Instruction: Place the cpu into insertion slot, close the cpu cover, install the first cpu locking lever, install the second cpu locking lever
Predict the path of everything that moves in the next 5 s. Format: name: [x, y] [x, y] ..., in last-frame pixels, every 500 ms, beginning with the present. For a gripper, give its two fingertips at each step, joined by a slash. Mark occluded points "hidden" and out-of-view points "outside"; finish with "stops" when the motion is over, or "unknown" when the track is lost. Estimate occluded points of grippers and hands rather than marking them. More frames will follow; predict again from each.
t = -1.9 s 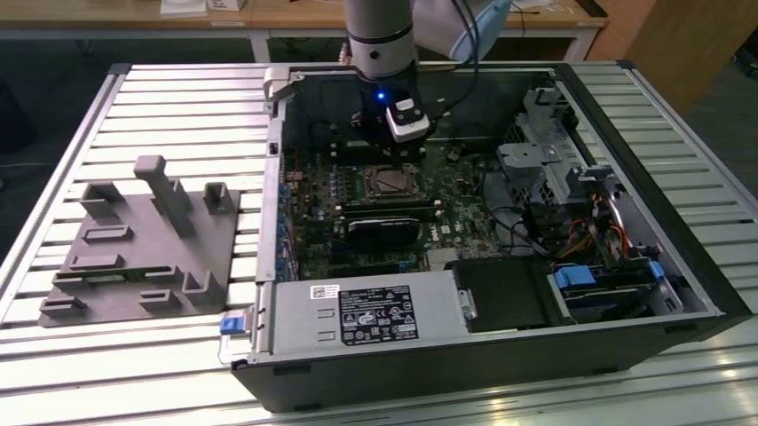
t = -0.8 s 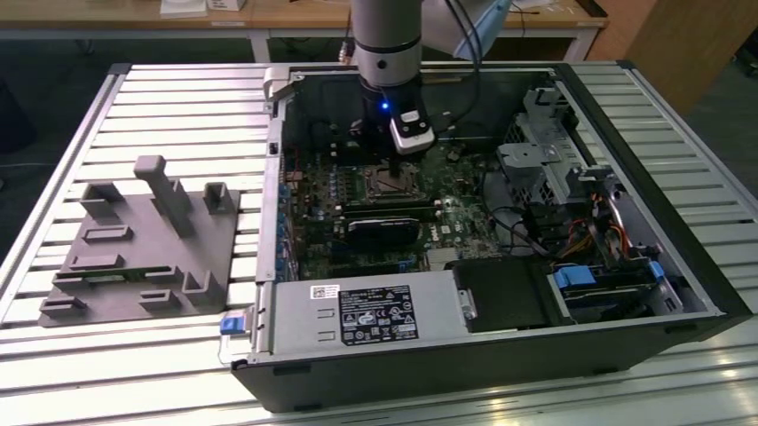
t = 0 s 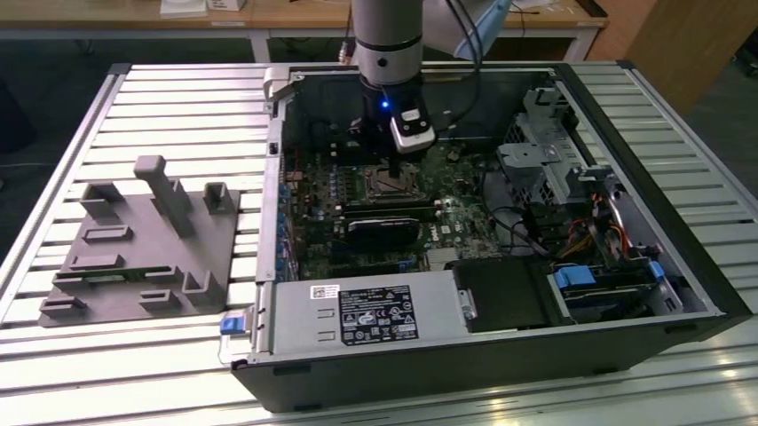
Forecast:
gripper: [396, 180]/[395, 180] [397, 173]/[396, 172] [397, 168]/[397, 168] stops

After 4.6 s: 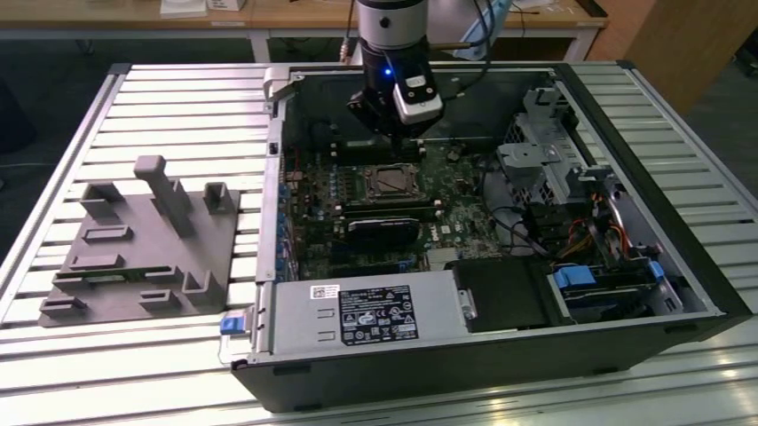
gripper: [398, 161]/[398, 161] [399, 163]/[398, 163] [399, 165]/[399, 165] [399, 167]/[399, 167] [400, 169]/[399, 169] [400, 171]/[400, 171] [401, 173]/[400, 172] [401, 175]/[401, 175] [402, 179]/[402, 179] [403, 184]/[403, 184] [403, 188]/[402, 188]

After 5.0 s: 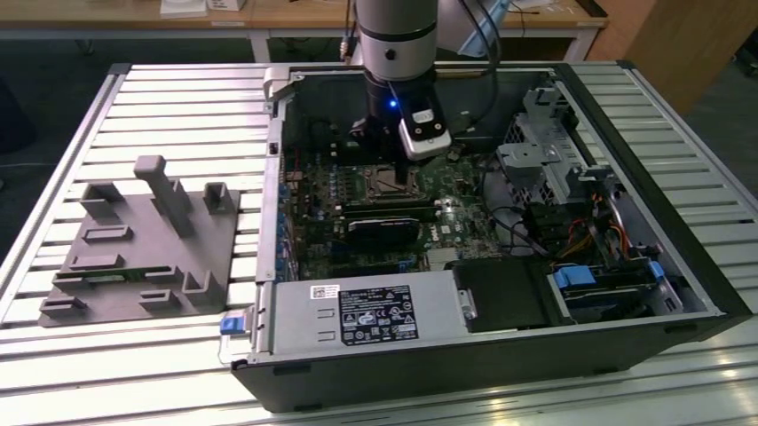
metal cpu locking lever: [381, 162] [380, 165] [379, 169] [376, 172] [375, 174] [375, 174] [375, 176] [374, 177] [373, 180] [372, 182] hidden
gripper: [403, 188]/[402, 188] [400, 190]/[400, 190] [396, 191]/[395, 191] [391, 192]/[391, 192] [390, 194]/[390, 194] [390, 194]/[390, 194] [390, 196]/[390, 196] [390, 198]/[390, 198] [389, 200]/[389, 200] stops

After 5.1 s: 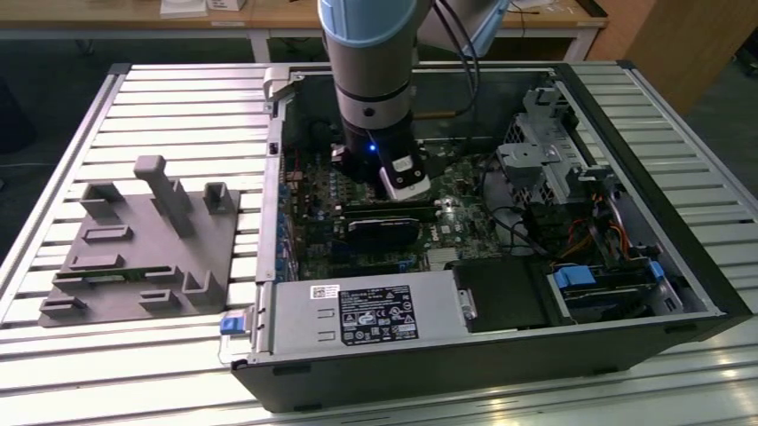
gripper: [383, 201]/[383, 201] [380, 204]/[380, 204] [377, 205]/[377, 205] [374, 207]/[373, 207] [369, 205]/[369, 205] [368, 205]/[367, 205] [367, 205]/[367, 205] [367, 205]/[366, 205] [367, 204]/[367, 204] [367, 199]/[367, 199] [369, 197]/[368, 197]

